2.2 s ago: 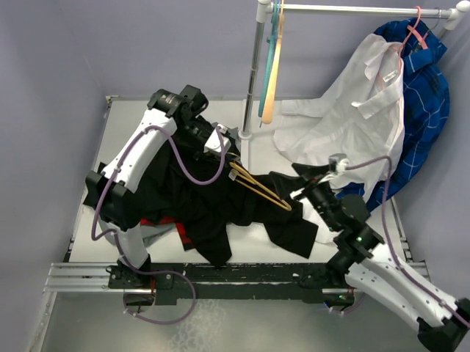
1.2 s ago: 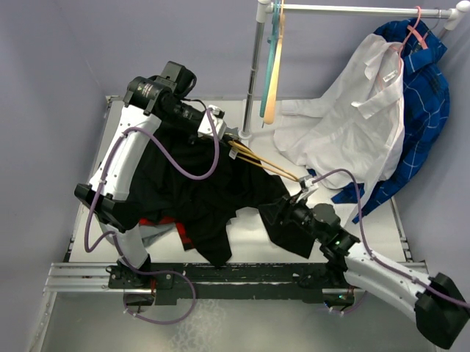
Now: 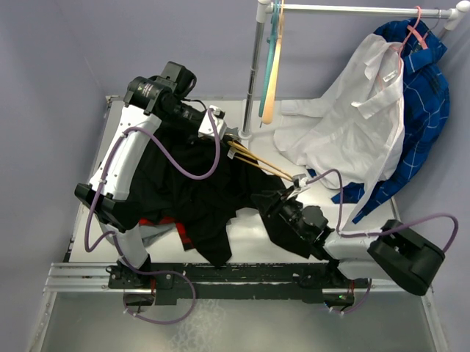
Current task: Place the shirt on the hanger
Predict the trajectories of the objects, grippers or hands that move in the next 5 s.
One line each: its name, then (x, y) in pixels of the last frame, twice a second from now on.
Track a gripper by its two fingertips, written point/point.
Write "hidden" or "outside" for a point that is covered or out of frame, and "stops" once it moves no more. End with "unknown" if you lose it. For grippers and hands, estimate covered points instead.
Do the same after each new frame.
wooden hanger: (234, 150) (231, 149) (236, 147) (229, 155) (233, 154) (239, 150) (240, 149) (239, 147) (238, 148) (232, 171) (230, 174)
robot's left gripper: (229, 143)/(229, 143) (227, 142)/(227, 142) (228, 137)/(228, 137) (218, 145)/(218, 145) (215, 144)/(215, 144) (221, 139)/(221, 139) (231, 143)/(231, 143) (234, 144)/(234, 144) (232, 144)/(232, 144) (225, 167)/(225, 168) (221, 175)/(221, 175)
robot's right gripper: (251, 195)/(260, 191) (266, 192)/(267, 192) (281, 188)/(281, 188) (289, 182)/(289, 182) (293, 181)/(293, 181) (280, 168)/(281, 168) (253, 168)/(253, 168) (237, 167)/(237, 167) (241, 182)/(261, 168) (268, 183)/(290, 161) (259, 201)/(270, 183)

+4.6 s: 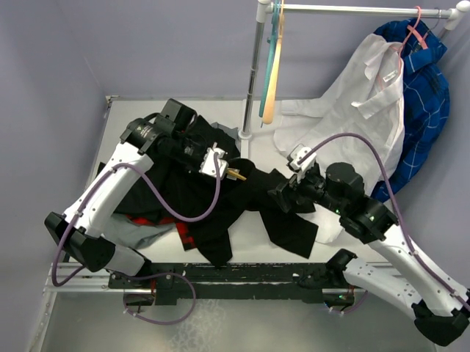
black shirt: (229, 197) (229, 197) (228, 197) (232, 193) (233, 189) (233, 189) (235, 193) (239, 194) (249, 196) (266, 191) (292, 165)
wooden hanger: (231, 173) (230, 174) (229, 175) (246, 166) (260, 161) (263, 164) (264, 167) (269, 164) (285, 163) (317, 143) (357, 88)
robot's left gripper: (223, 169)/(223, 169) (221, 175)/(221, 176) (223, 172)/(223, 172) (235, 147)/(223, 175) (197, 113)/(198, 141) (194, 126)/(194, 135) (184, 137)/(184, 137) (185, 138)/(185, 138) (181, 130)/(187, 149) (163, 94)/(183, 115) (151, 129)/(172, 143)
robot's right gripper: (268, 190)/(288, 167) (257, 200)/(266, 184) (253, 195)/(255, 192) (265, 187)/(265, 186) (278, 184)/(279, 184) (278, 189)/(278, 189) (287, 189)/(288, 189) (298, 181)/(298, 180) (315, 179)/(316, 178) (318, 170)/(319, 170) (350, 121)/(351, 121)

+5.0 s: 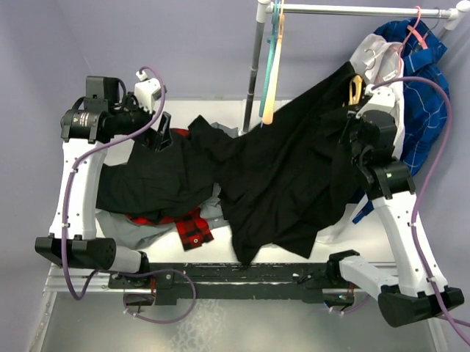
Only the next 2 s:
black shirt: (290, 167) (312, 139) (311, 140) (309, 142) (308, 144)
wooden hanger: (356, 91) (366, 52) (364, 48) (361, 49) (360, 50)
robot's left gripper: (151, 127)/(172, 141) (153, 142)/(173, 155) (154, 143)/(174, 155) (150, 142)/(172, 153) (146, 140)/(169, 151)
robot's right gripper: (349, 124)/(350, 124) (360, 88)/(361, 88) (360, 74)/(361, 74) (356, 81)/(357, 81) (344, 77)/(376, 82)

